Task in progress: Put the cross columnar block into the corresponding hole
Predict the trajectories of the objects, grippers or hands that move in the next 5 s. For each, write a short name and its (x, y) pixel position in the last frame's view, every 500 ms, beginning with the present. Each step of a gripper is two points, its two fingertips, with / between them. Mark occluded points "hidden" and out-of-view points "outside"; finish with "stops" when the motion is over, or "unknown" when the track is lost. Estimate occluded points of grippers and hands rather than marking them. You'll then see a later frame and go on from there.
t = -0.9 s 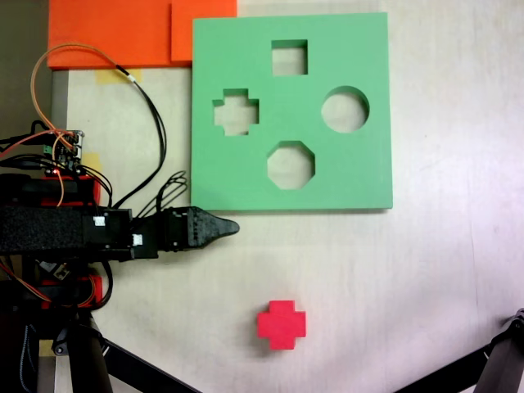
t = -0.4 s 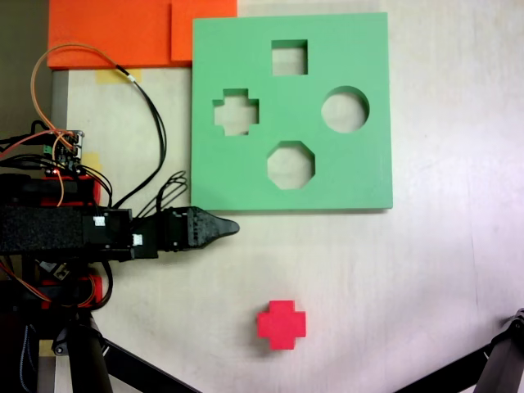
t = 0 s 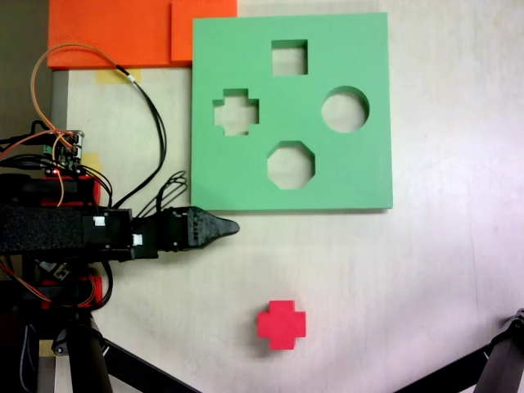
red cross-shaped block: (282, 324) (282, 324) (282, 324) (282, 324) (282, 324) (282, 324) (282, 324) (284, 322) (281, 309) (271, 283) (247, 197)
gripper: (232, 229)/(197, 234) (234, 251)/(203, 239) (221, 272)/(189, 246) (243, 307)/(184, 248) (291, 335)/(225, 265) (304, 345)/(244, 277) (303, 346)/(250, 284) (289, 337)/(251, 291) (278, 333)/(242, 289) (267, 297)/(226, 257) (262, 184)/(207, 167)

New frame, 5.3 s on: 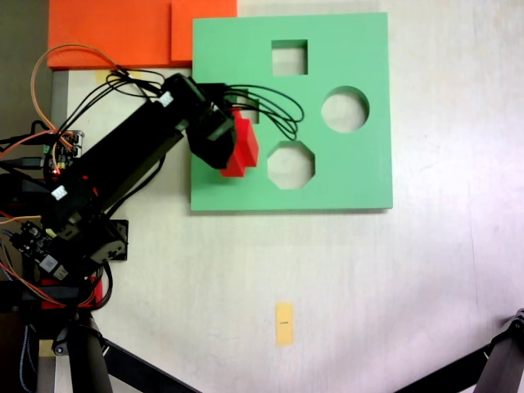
red cross-shaped block: (232, 143) (232, 120) (232, 96) (234, 101) (234, 103) (233, 105) stops
gripper: (250, 160)/(195, 148) (255, 129)/(200, 122) (257, 110)/(202, 107) (258, 113)/(204, 110) (258, 116)/(204, 112) (263, 121)/(206, 115) (286, 100)/(196, 97) (257, 131)/(189, 138) (256, 198)/(208, 200) (258, 235)/(220, 233) (238, 236)/(203, 236)

